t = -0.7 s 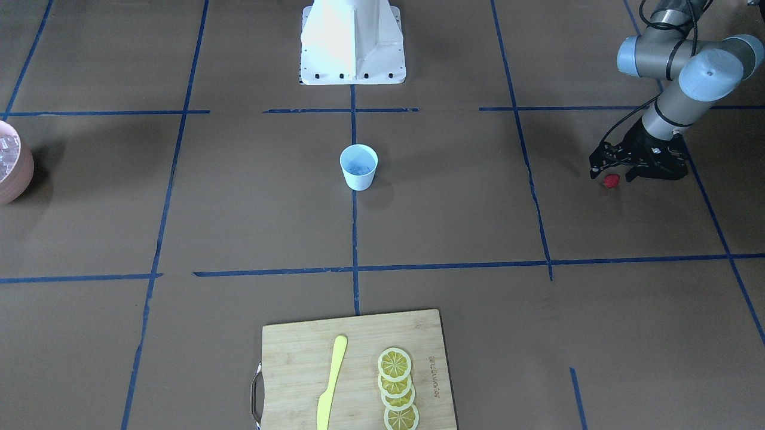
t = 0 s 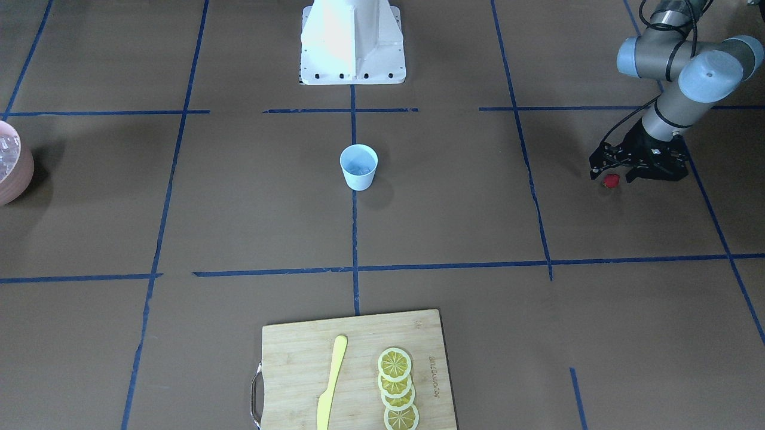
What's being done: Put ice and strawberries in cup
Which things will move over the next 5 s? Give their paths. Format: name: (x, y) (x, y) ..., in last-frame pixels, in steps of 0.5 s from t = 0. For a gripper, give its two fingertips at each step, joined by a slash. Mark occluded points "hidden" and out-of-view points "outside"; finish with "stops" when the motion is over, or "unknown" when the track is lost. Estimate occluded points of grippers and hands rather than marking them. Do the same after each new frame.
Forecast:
red strawberry: (611, 180) (607, 176) (598, 171) (526, 154) (460, 140) (425, 143) (390, 146) (360, 149) (358, 155) (357, 161) (356, 166)
robot's left gripper: (625, 180)/(594, 177) (614, 180)/(601, 178) (599, 163)/(586, 162) (554, 148)/(540, 148) (447, 138)/(433, 140) (391, 146)/(377, 149) (371, 144)/(357, 148) (368, 144)/(348, 149) (378, 140)/(341, 149) (444, 153)/(400, 154) (598, 166)/(550, 156)

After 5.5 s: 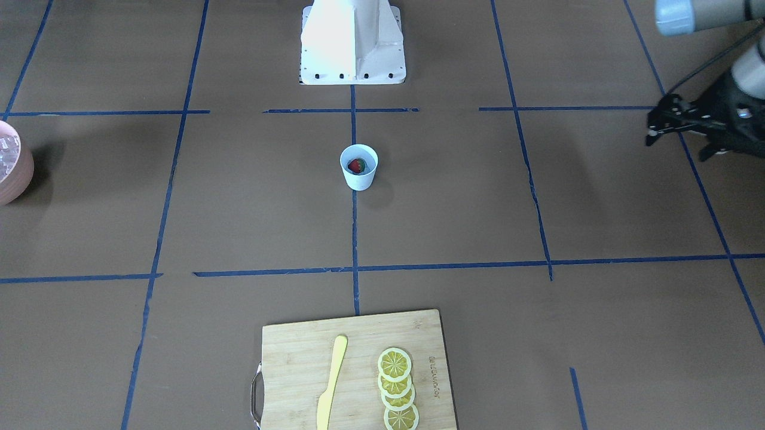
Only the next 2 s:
robot's left gripper: (757, 147)/(708, 133) outside/(761, 122) outside stops

